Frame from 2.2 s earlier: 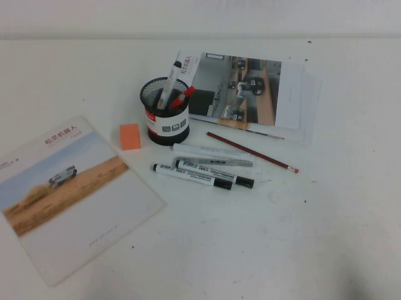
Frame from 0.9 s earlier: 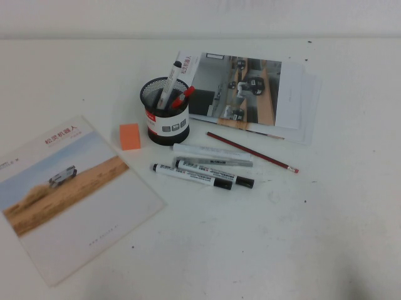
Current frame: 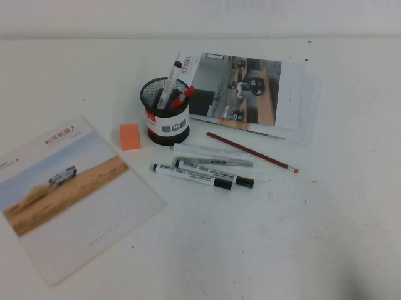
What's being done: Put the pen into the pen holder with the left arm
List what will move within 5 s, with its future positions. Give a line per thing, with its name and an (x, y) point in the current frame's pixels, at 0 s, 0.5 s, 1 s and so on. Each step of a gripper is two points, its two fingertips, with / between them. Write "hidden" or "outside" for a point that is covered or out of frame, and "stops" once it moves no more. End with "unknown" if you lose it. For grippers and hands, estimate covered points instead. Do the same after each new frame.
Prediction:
white marker with black cap: (192, 176) (192, 176) (192, 176) (192, 176) (192, 176) (193, 176) (193, 175) (192, 177) (190, 173) (199, 125) (205, 108)
white marker with black cap: (215, 174) (215, 174) (215, 174) (215, 174) (215, 174) (215, 173) (217, 169) (219, 166) (217, 173) stops
robot's left gripper: outside (5, 184)/(5, 184) (140, 180)/(140, 180) (200, 169)/(200, 169) (198, 167)/(195, 183) (193, 184)/(190, 200) (201, 162)/(198, 179) (198, 175)/(195, 191) (191, 183)/(190, 188) (213, 109)/(214, 115) (206, 112)/(208, 118)

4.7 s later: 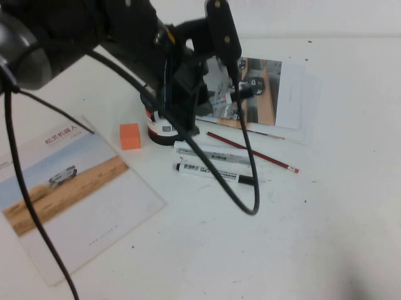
white marker with black cap: (203, 106) (206, 109) (204, 106) (186, 79) (168, 51) (159, 41) (157, 44) (161, 55) hidden hidden (158, 98)
robot's left gripper: (204, 101)/(205, 108) (209, 107)/(210, 114) (210, 103)/(212, 110) (205, 78)/(209, 84) (168, 50)/(175, 52) (143, 64)/(149, 65) (154, 48)/(160, 49) (159, 56)/(164, 58) (163, 69)/(180, 74) (152, 46)/(154, 47) (97, 76)/(97, 76)

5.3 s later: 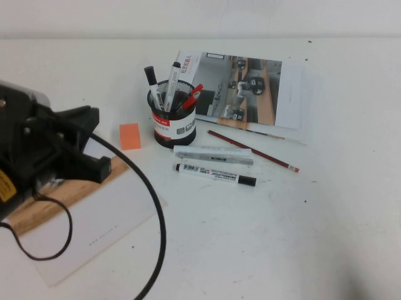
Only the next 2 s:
robot's left gripper: (93, 115)/(93, 115) (7, 152)/(8, 152) outside outside outside

